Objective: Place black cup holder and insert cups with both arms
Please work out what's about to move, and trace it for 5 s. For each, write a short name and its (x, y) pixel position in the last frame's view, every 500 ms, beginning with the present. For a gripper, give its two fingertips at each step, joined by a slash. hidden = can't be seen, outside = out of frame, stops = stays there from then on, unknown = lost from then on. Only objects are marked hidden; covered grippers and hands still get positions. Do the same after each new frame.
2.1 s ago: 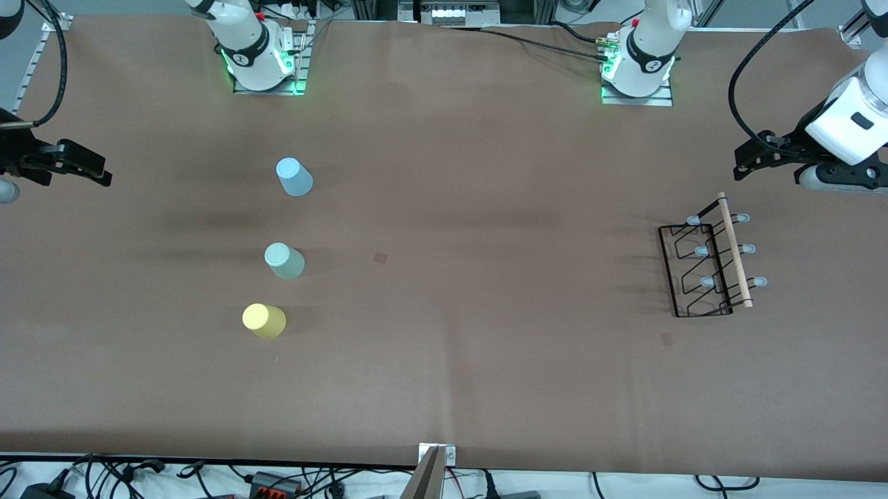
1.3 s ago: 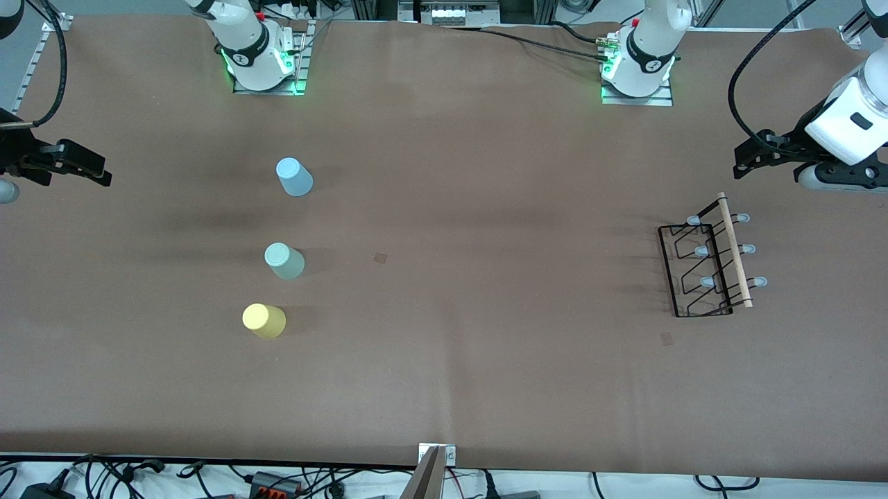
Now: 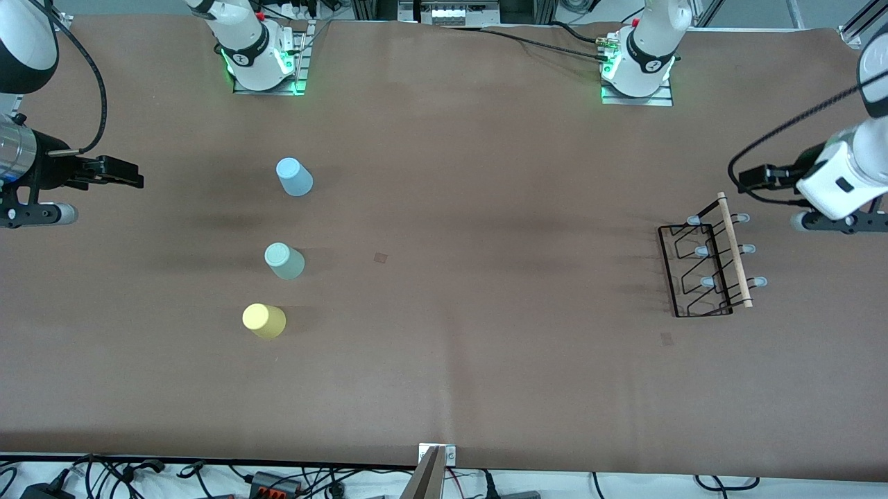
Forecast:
black wire cup holder with wooden handle: (710, 259) (710, 259) (710, 259) (710, 259) (705, 258) (672, 251) (640, 244) (570, 236) (514, 229) (484, 226) (471, 227)
robot's left gripper: (742, 189)/(794, 190) (736, 239)/(784, 238) (721, 251)/(762, 250) (725, 253)/(741, 253) (729, 254)/(736, 253) (748, 250)/(756, 250) (685, 241)/(694, 243) (572, 225)/(580, 226) (515, 218)/(523, 219) (475, 213)/(482, 213) (462, 215)/(469, 215)
robot's right gripper: (90, 185)/(140, 183) (93, 183)/(143, 181) (111, 204)/(159, 201) (172, 236)/(216, 236) (208, 239)/(249, 240) (217, 243)/(256, 246) (255, 249)/(291, 254) (259, 250)/(294, 256) stops

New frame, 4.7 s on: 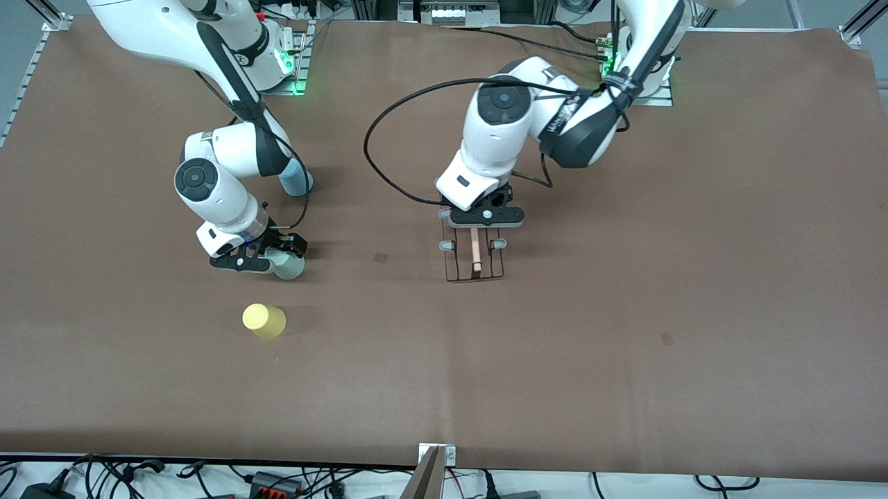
pale green cup: (284, 261) (284, 261) (284, 261) (284, 263) (282, 264) (291, 239) (335, 210) (395, 190) (425, 182) (432, 183) (434, 187)
robot's left gripper: (467, 213)/(474, 213) (456, 214)/(463, 214) (456, 218)/(463, 217) (451, 220)/(471, 220) (473, 212)/(518, 210) (580, 221)/(632, 222) (694, 218)/(751, 226) (726, 175)/(779, 180) (750, 198)/(807, 200) (745, 181)/(802, 183) (745, 180)/(802, 183)
robot's right gripper: (264, 252)/(299, 255) (264, 252)/(299, 255) (262, 254)/(297, 257) (266, 256)/(294, 258) (267, 259)/(292, 261) (258, 233)/(286, 236) (340, 179)/(367, 186) (400, 165)/(426, 172) (412, 170)/(437, 176) (419, 171)/(445, 177) (420, 175)/(448, 181)

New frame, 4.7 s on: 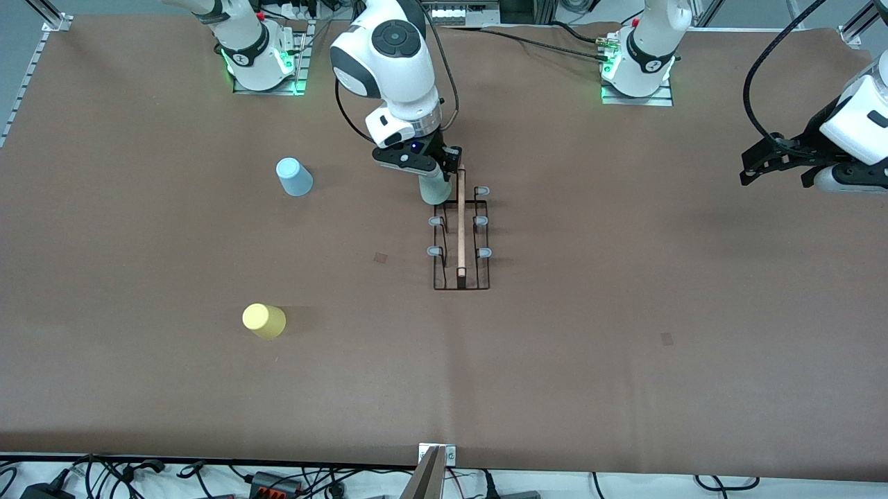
yellow cup: (264, 320) (264, 320) (264, 320) (264, 320) (264, 320) (264, 320) (264, 320) (264, 320) (264, 319) (278, 303) (292, 287)
robot's right gripper: (421, 173)/(446, 178) (416, 174)/(450, 181) (381, 186)/(420, 194) (273, 229)/(317, 230) (220, 271)/(263, 264) (219, 304)/(260, 295) (228, 317)/(268, 309) (240, 319)/(278, 311) (242, 319)/(279, 311) (248, 319)/(275, 313) (247, 306)/(276, 299)

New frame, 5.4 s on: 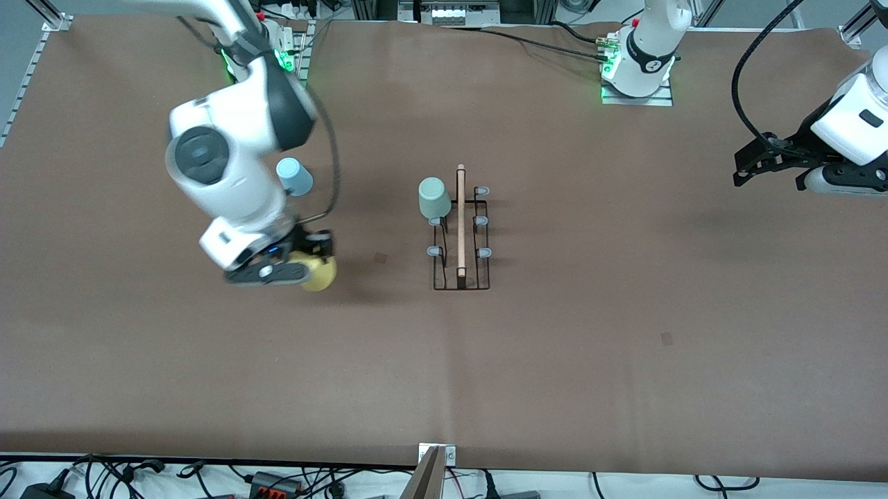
yellow cup: (314, 270) (400, 247) (425, 245) (429, 253) stops
robot's right gripper: (292, 262)/(323, 260) (385, 233)/(415, 234) (409, 233)/(439, 234) (414, 243)/(443, 244) (416, 251)/(444, 251) (420, 257)/(449, 258) (406, 263)/(447, 264) (311, 256)/(359, 260) (149, 226)/(203, 230) (29, 181)/(87, 191) (53, 184)/(110, 187)

